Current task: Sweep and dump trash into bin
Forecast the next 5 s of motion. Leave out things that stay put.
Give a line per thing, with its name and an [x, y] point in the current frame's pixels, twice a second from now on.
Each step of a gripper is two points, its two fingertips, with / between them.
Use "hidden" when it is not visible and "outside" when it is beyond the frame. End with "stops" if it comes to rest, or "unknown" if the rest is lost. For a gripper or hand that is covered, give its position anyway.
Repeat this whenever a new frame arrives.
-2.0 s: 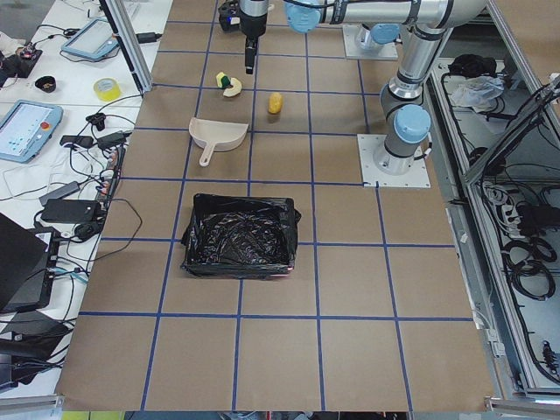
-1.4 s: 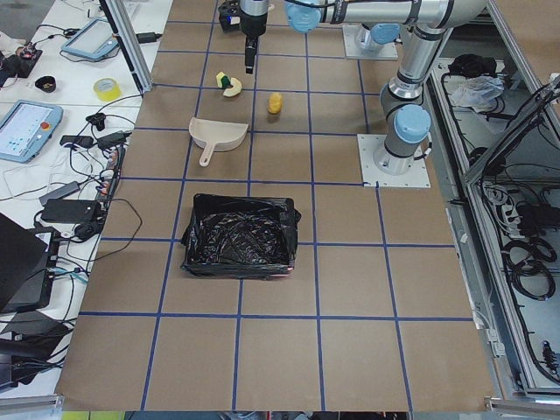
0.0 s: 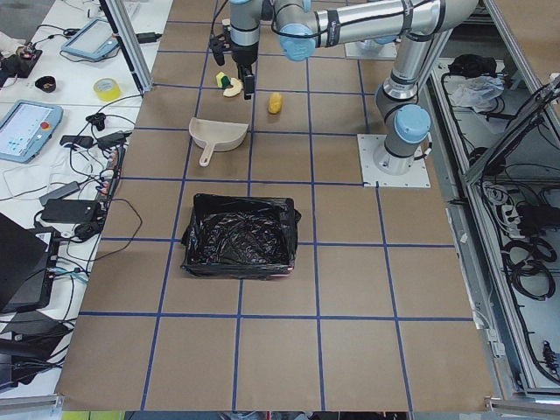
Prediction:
robot's left gripper: [248, 99]/[243, 80] [247, 99]/[237, 81] [245, 100]/[230, 84] [246, 102]/[226, 88] [245, 102]/[225, 88] [245, 102]/[223, 88] [233, 113]/[207, 105] [217, 134]/[192, 129] [217, 148]/[193, 146] [218, 153]/[195, 152] [218, 156]/[199, 154]
robot's right gripper: outside outside outside outside outside outside outside [264, 15]/[256, 6] [266, 15]/[260, 8] stops

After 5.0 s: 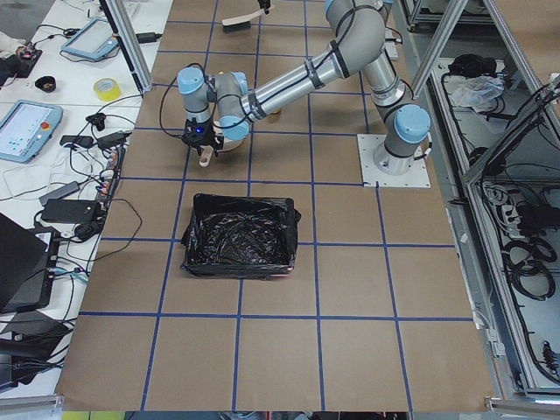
beige dustpan: [217, 136] [215, 136] [216, 129] [217, 121] [218, 113] [220, 113] [221, 114] stops
white hand brush with black bristles: [242, 20] [242, 20] [242, 19] [241, 18] [241, 17] [242, 29] [244, 46] [240, 70] [238, 91] [239, 87] [242, 68]
robot's left gripper: [217, 156]/[200, 155] [212, 155]/[203, 154] [208, 144]/[199, 143] [207, 129]/[198, 128] [210, 126]/[202, 125] [214, 127]/[206, 126] stops
robot's right gripper: [267, 16]/[262, 11] [267, 16]/[263, 11] [267, 16]/[263, 12] [265, 13]/[263, 10] [266, 11]/[264, 8] [267, 29]/[267, 25] [268, 58]/[269, 54] [267, 83]/[268, 79] [261, 99]/[261, 95] [254, 102]/[253, 98] [253, 84]/[252, 80]

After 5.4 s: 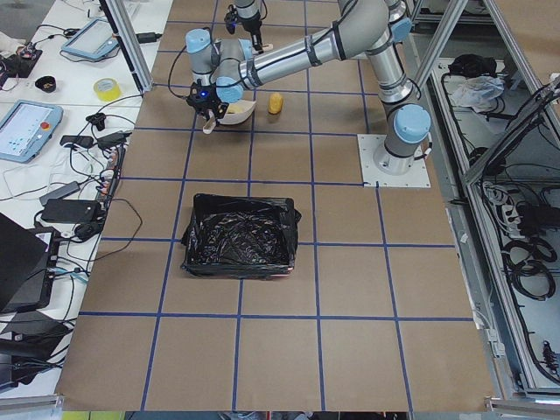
beige dustpan: [226, 111] [233, 120] [245, 125] [259, 128] [263, 131] [267, 134] [265, 133] [261, 131] [257, 129] stops
white hand brush with black bristles: [244, 51] [257, 47] [272, 56] [284, 73] [283, 80] [282, 88] [271, 102] [263, 111] [257, 111] [254, 98] [250, 84]
yellow-green sponge: [223, 107] [228, 114] [241, 118] [257, 121] [256, 125] [255, 129] [253, 128] [250, 127] [245, 125] stops
curved croissant piece: [235, 108] [241, 117] [253, 123] [267, 126] [268, 128] [269, 130] [268, 130] [264, 129] [260, 128] stops
yellow-orange bread roll: [275, 103] [275, 103] hidden hidden hidden [275, 103] [272, 117] [268, 122] [264, 121] stops
robot's left gripper: [218, 126]/[210, 125] [219, 138]/[212, 136] [236, 145]/[228, 144] [253, 147]/[245, 146] [265, 151]/[257, 150] [270, 151]/[262, 151] [270, 150]/[262, 150] [269, 148]/[260, 148] [261, 145]/[252, 145] stops
robot's right gripper: [260, 58]/[259, 54] [279, 46]/[279, 41] [305, 56]/[306, 51] [313, 82]/[315, 77] [314, 96]/[316, 91] [311, 101]/[313, 97] [302, 109]/[303, 105] [293, 115]/[292, 111] [290, 114]/[289, 110] [287, 97]/[286, 93] [282, 80]/[281, 76]

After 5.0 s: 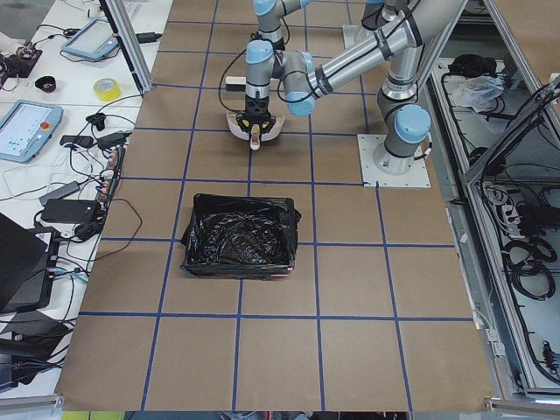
beige dustpan: [255, 127] [248, 116] [241, 106] [225, 105] [217, 110] [215, 119] [220, 152] [225, 187] [222, 214] [211, 232] [204, 222]
white hand brush with black bristles: [250, 83] [241, 51] [232, 20] stops
yellow-green sponge: [244, 123] [237, 111] [229, 101] [212, 100] [204, 106] [201, 115] [204, 148] [207, 182] [209, 200] hidden hidden
curved croissant piece: [258, 125] [251, 114] [243, 103] hidden hidden hidden hidden hidden [238, 221] [224, 243] [216, 234]
yellow-orange bread roll: [263, 119] [256, 106] [249, 94] hidden hidden hidden hidden hidden hidden [234, 226] [230, 224]
robot's left gripper: [259, 142]/[250, 142] [257, 139]/[249, 139] [245, 125]/[236, 125] [233, 126]/[223, 127] [230, 140]/[220, 141] [231, 153]/[221, 155] [236, 188]/[224, 189] [235, 227]/[224, 227] [220, 254]/[208, 252] [199, 269]/[187, 263] [181, 251]/[171, 242]
robot's right gripper: [281, 78]/[280, 74] [268, 46]/[268, 42] [256, 21]/[256, 17] [254, 16]/[254, 13] [255, 17]/[255, 14] [257, 18]/[258, 15] [255, 18]/[255, 14] [252, 18]/[252, 8] [246, 2]/outside outside outside

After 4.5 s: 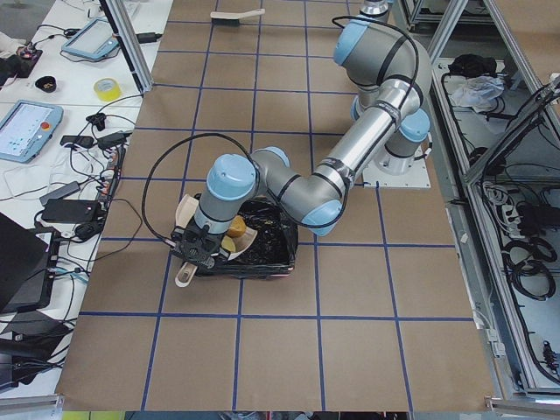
beige dustpan: [212, 233] [204, 222] [197, 215] [191, 213] [184, 211] [181, 198] [190, 152] [197, 120] [202, 122] [207, 124] [209, 128]
curved croissant piece: [225, 243] [216, 234] [215, 230] [229, 236] [243, 241] [254, 245] stops
yellow-orange bread roll: [235, 226] [230, 224] [233, 224] [249, 229] [266, 234] [278, 238] stops
robot's left gripper: [200, 268]/[188, 263] [182, 252]/[172, 244] [168, 229]/[161, 218] [161, 214]/[157, 201] [155, 208]/[152, 196] [148, 191]/[146, 178] [157, 154]/[150, 145] [179, 129]/[169, 124] [201, 138]/[192, 136] [206, 146]/[198, 145] [209, 150]/[201, 149]

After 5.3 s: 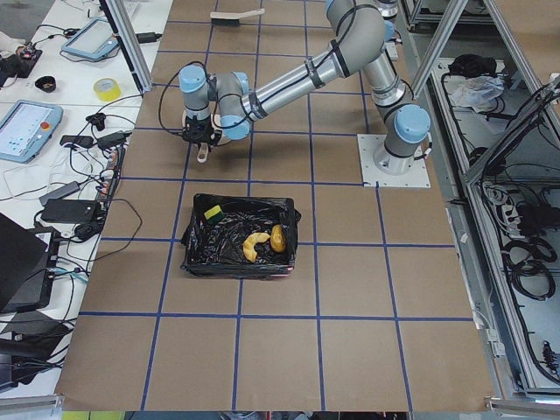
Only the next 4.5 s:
robot's left gripper: [209, 151]/[201, 151] [211, 152]/[202, 152] [216, 154]/[208, 154] [218, 154]/[208, 154] [217, 149]/[201, 148] [206, 134]/[186, 126] [209, 101]/[194, 86] [221, 81]/[214, 61] [247, 78]/[244, 59] [258, 79]/[257, 61]

